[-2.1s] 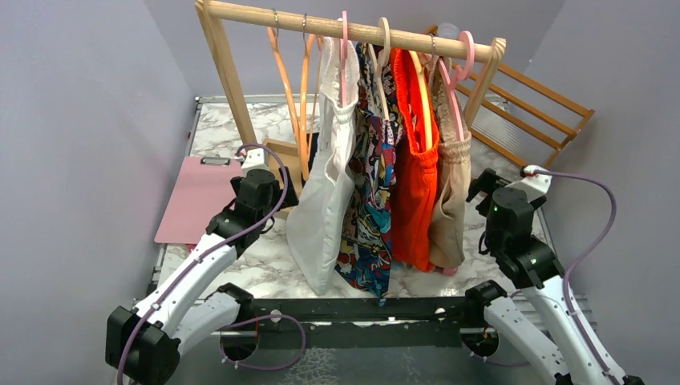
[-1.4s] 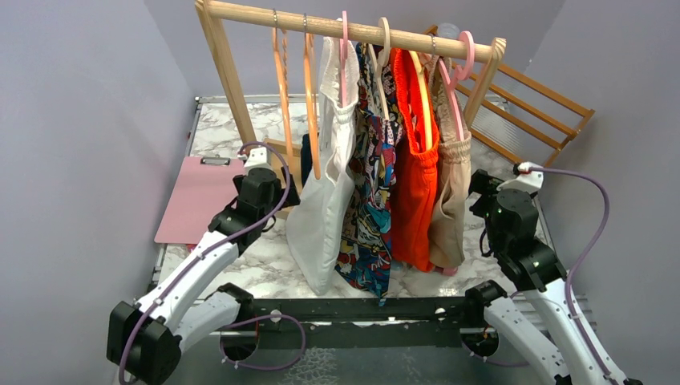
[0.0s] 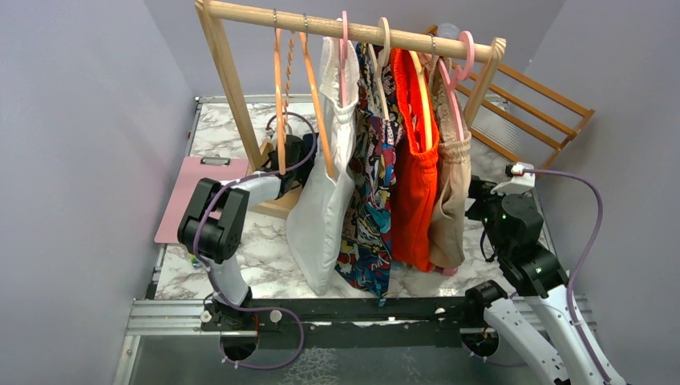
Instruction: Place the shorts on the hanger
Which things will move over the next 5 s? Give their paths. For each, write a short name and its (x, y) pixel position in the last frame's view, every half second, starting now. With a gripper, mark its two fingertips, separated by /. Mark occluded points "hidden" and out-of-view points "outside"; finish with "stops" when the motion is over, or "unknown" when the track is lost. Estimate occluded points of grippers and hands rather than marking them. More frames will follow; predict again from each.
navy blue shorts: (321, 162) (321, 162) (300, 164) (271, 190) (241, 194) (211, 191) (212, 213) (252, 235) (258, 240) stops
orange hanger with wavy bar: (283, 83) (284, 83) (271, 83) (253, 79) (260, 78) (272, 79) (283, 82) stops
robot's left gripper: (292, 169)/(309, 163) (302, 165)/(302, 165) (279, 158)/(279, 158) (229, 176)/(229, 176) (175, 160)/(175, 160) (145, 113)/(145, 113) (120, 71)/(120, 71) (222, 148)/(222, 148) (230, 202)/(255, 191) (229, 200)/(255, 190) (234, 202)/(259, 194)
robot's right gripper: (451, 183)/(483, 190) (451, 184)/(484, 190) (453, 184)/(485, 189) (450, 184)/(482, 188) (461, 175)/(494, 179) (496, 163)/(534, 166) (498, 157)/(534, 157) (491, 158)/(525, 159) (476, 160)/(510, 163) (448, 167)/(479, 168) (431, 149)/(457, 150)

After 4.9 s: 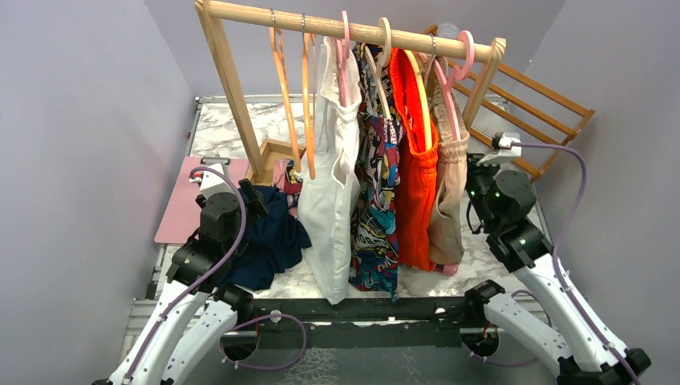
wooden clothes rack: (351, 119) (350, 118) (340, 115) (328, 111) (320, 106) (315, 100) (313, 96) stops
orange hanger with wavy bar: (283, 83) (286, 83) (272, 81) (261, 80) (255, 77) (255, 71) (260, 69) (266, 66) stops
plain orange hanger: (309, 87) (308, 87) (297, 86) (291, 83) (284, 79) (290, 72) (291, 67) (292, 65) stops
white shorts: (330, 179) (330, 179) (326, 171) (323, 163) (323, 154) (324, 144) (327, 137) (330, 133) stops
multicolour comic print shorts: (375, 179) (375, 179) (374, 170) (373, 160) (374, 150) (375, 138) (377, 130) (380, 123) stops
bright orange shorts: (414, 168) (417, 167) (412, 158) (407, 145) (401, 132) (396, 120) (395, 113) (395, 107) stops
beige shorts: (447, 168) (450, 168) (444, 158) (437, 145) (430, 131) (425, 119) (423, 113) (423, 107) (422, 106) (421, 109) (427, 109)
pink clipboard: (203, 200) (203, 200) (199, 201) (194, 205) stops
robot's right gripper: (434, 152)/(462, 153) (432, 142)/(447, 142) (427, 132)/(438, 131) (418, 118)/(428, 117) (410, 99)/(419, 99) (408, 84)/(416, 84) (407, 75)/(414, 75) (407, 66)/(414, 66) (400, 68)/(417, 67) (414, 62)/(441, 62) (453, 80)/(484, 89)

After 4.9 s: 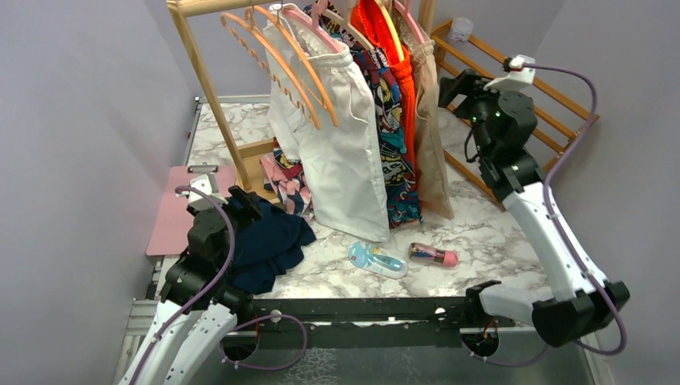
navy blue shorts: (261, 246) (261, 246) (261, 246) (261, 246) (261, 246) (279, 239) (341, 250) (360, 258) (356, 259) (353, 261) (352, 265)
robot's left gripper: (227, 201)/(253, 192) (230, 202)/(257, 192) (232, 198)/(261, 189) (223, 201)/(251, 191) (223, 201)/(252, 192) (222, 201)/(251, 192) (212, 202)/(239, 191) (232, 199)/(260, 192) stops
robot's right gripper: (442, 78)/(473, 86) (416, 128)/(436, 120) (327, 242)/(342, 222) (281, 257)/(298, 242) (256, 227)/(275, 220) (275, 225)/(276, 225) (374, 184)/(374, 183) (388, 219)/(388, 219) (354, 203)/(354, 202) (397, 224)/(417, 218) (347, 251)/(362, 229)

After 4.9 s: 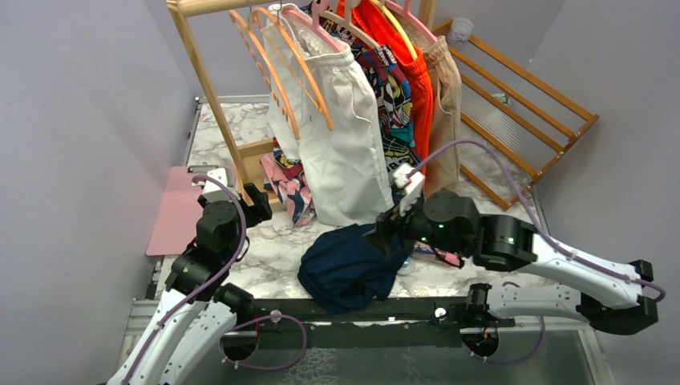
robot's left gripper: (236, 199)/(264, 193) (237, 199)/(265, 193) (237, 199)/(265, 193) (225, 200)/(253, 191) (235, 199)/(262, 192) (251, 201)/(282, 194) (300, 218)/(327, 224) (320, 241)/(346, 257) (319, 255)/(342, 274) (329, 261)/(332, 263) (328, 244)/(328, 244)
robot's right gripper: (362, 237)/(381, 216) (318, 300)/(330, 275) (323, 278)/(324, 278) (327, 232)/(327, 231) (392, 239)/(409, 235) (372, 242)/(393, 231) (384, 246)/(405, 236) (390, 252)/(411, 242) (388, 252)/(409, 243) (390, 251)/(411, 245) (392, 258)/(413, 256)

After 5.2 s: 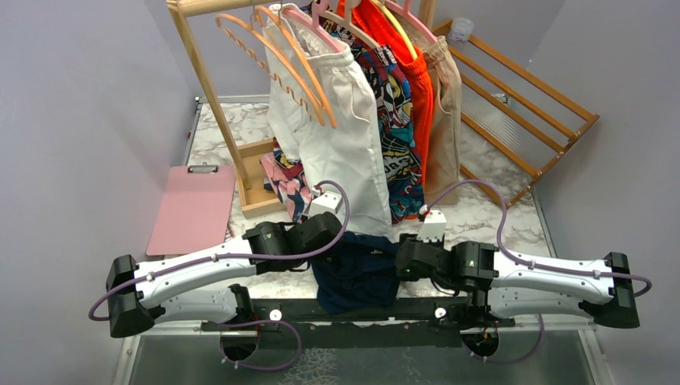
navy blue shorts: (357, 271) (357, 271) (357, 270) (358, 265) (356, 250) (352, 216) (350, 243) (347, 255) stops
robot's left gripper: (327, 244)/(327, 244) (326, 244)/(326, 244) (327, 238)/(327, 238) (327, 228)/(327, 228) (322, 209)/(322, 209) (288, 176)/(288, 176) (309, 224)/(309, 224) (304, 222)/(304, 222) stops
robot's right gripper: (397, 260)/(418, 259) (387, 255)/(409, 252) (373, 247)/(397, 240) (390, 245)/(408, 241) (403, 216)/(403, 216) (392, 157)/(393, 157) (368, 213)/(369, 213) (365, 225)/(372, 223) (366, 236)/(388, 230) (365, 238)/(392, 236) (359, 238)/(386, 236)

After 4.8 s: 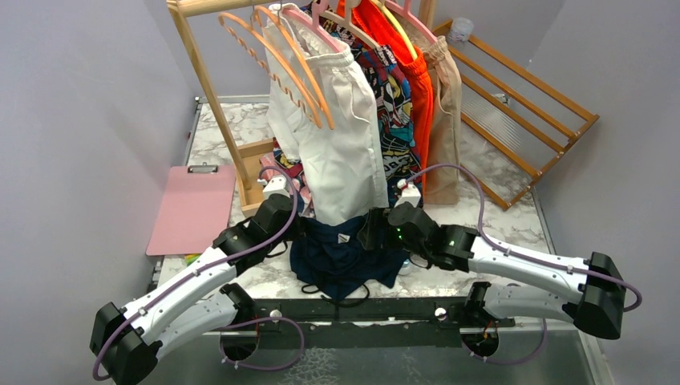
navy blue shorts: (347, 254) (347, 254) (347, 254) (348, 254) (349, 253) (349, 252) (350, 252) (350, 252) (350, 251) (350, 243) (351, 231)
robot's left gripper: (302, 222)/(302, 222) (301, 221)/(301, 221) (301, 221)/(301, 221) (301, 220)/(301, 220) (296, 227)/(319, 228) (295, 222)/(320, 226) (295, 213)/(319, 220) (297, 213)/(316, 221) (304, 216)/(314, 221) (310, 209)/(310, 209) (304, 171)/(304, 171)
robot's right gripper: (359, 234)/(388, 232) (356, 239)/(384, 239) (360, 238)/(383, 240) (378, 235)/(379, 235) (389, 232)/(389, 232) (393, 231)/(393, 231) (395, 232)/(395, 232) (395, 232)/(395, 232) (396, 231)/(396, 231) (401, 223)/(401, 223) (401, 189)/(402, 189)

